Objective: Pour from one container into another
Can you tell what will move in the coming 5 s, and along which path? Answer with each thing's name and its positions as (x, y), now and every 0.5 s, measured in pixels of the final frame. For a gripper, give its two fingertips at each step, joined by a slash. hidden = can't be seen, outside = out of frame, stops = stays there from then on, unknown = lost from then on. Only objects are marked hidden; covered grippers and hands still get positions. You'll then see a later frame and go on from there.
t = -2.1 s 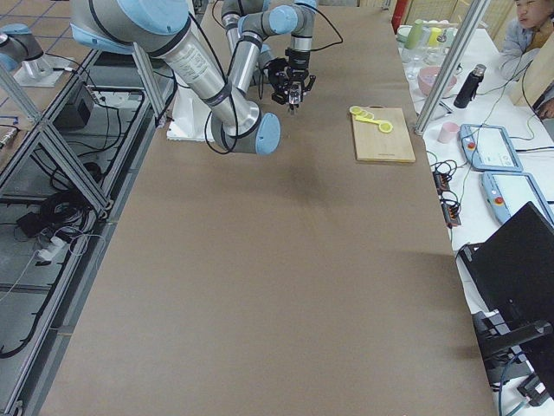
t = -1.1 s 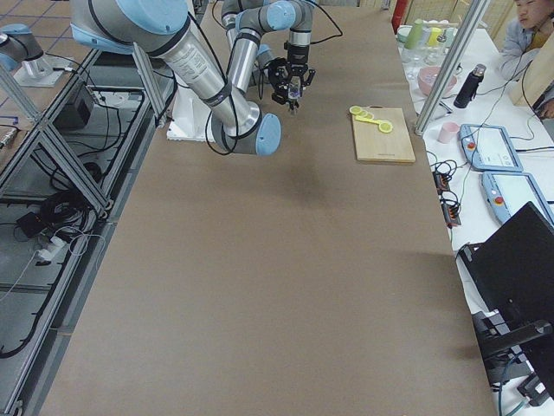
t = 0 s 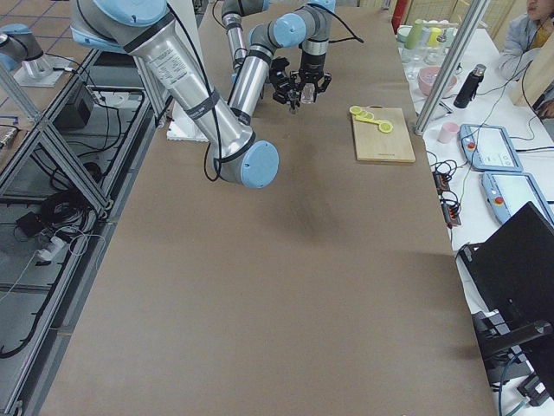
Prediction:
small clear glass cup: (308, 94) (323, 126) (337, 158) (345, 174) hidden hidden hidden hidden hidden hidden hidden
steel jigger: (293, 102) (303, 96) (314, 89) (324, 83) (331, 77) (333, 74) (333, 70) (332, 66) (335, 63) (337, 60) (338, 57)
robot's left gripper: (299, 107)/(295, 109) (304, 105)/(300, 107) (317, 96)/(313, 98) (330, 87)/(326, 89) (340, 81)/(336, 84) (343, 79)/(340, 82) (342, 76)/(338, 79) (338, 72)/(335, 75) (339, 69)/(336, 72) (342, 65)/(339, 68) (346, 58)/(344, 61)
robot's right gripper: (299, 100)/(311, 101) (314, 121)/(328, 122) (332, 154)/(346, 155) (333, 190)/(348, 189) (329, 213)/(343, 211) (329, 219)/(343, 218) (335, 212)/(349, 214) (341, 203)/(354, 207) (341, 197)/(355, 201) (339, 190)/(352, 194) (332, 192)/(345, 196)

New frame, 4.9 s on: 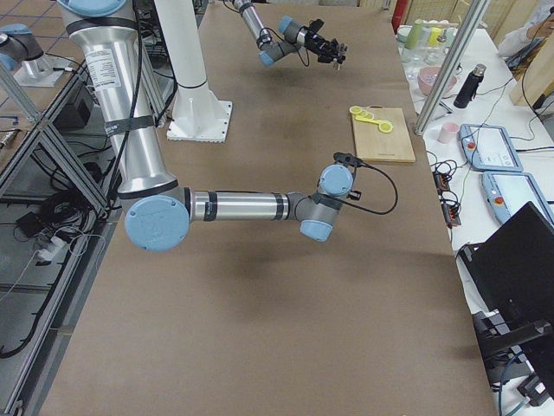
steel jigger: (339, 58) (336, 55) (333, 52) (323, 54) (321, 51) (319, 51) (316, 55) (313, 59) (310, 63) (307, 67) (305, 70)
robot's left gripper: (345, 60)/(343, 63) (344, 55)/(342, 58) (337, 53)/(336, 56) (330, 54)/(329, 57) (326, 52)/(326, 54) (323, 52)/(323, 54) (319, 55)/(319, 58) (316, 59)/(317, 61) (315, 63)/(315, 66) (312, 67)/(313, 69) (310, 70)/(310, 73)
robot's right gripper: (334, 190)/(347, 195) (322, 195)/(334, 199) (309, 196)/(320, 201) (306, 198)/(317, 203) (307, 193)/(318, 198) (310, 189)/(321, 194) (313, 187)/(324, 191) (308, 185)/(328, 192) (308, 180)/(328, 187) (310, 171)/(331, 179) (325, 164)/(347, 172)

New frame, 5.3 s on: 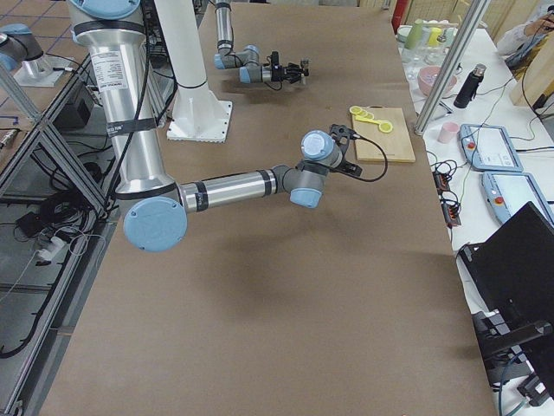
robot's left gripper: (309, 71)/(309, 74) (309, 72)/(309, 74) (308, 72)/(309, 75) (308, 71)/(309, 76) (307, 69)/(308, 76) (304, 67)/(306, 78) (301, 64)/(302, 75) (297, 56)/(297, 67) (298, 46)/(298, 56) (300, 42)/(301, 53) (319, 39)/(317, 52)
robot's right gripper: (332, 164)/(354, 172) (337, 172)/(358, 183) (338, 197)/(356, 213) (330, 235)/(342, 258) (312, 260)/(313, 289) (295, 272)/(292, 302) stops

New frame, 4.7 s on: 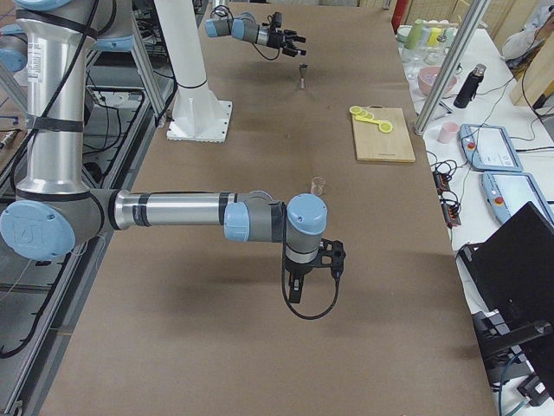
robot's left gripper: (305, 42)/(305, 53) (333, 37)/(329, 51) (352, 41)/(345, 57) (358, 37)/(350, 48) (351, 23)/(347, 30) (327, 10)/(327, 14) (307, 6)/(307, 10) (304, 1)/(303, 7) outside stops

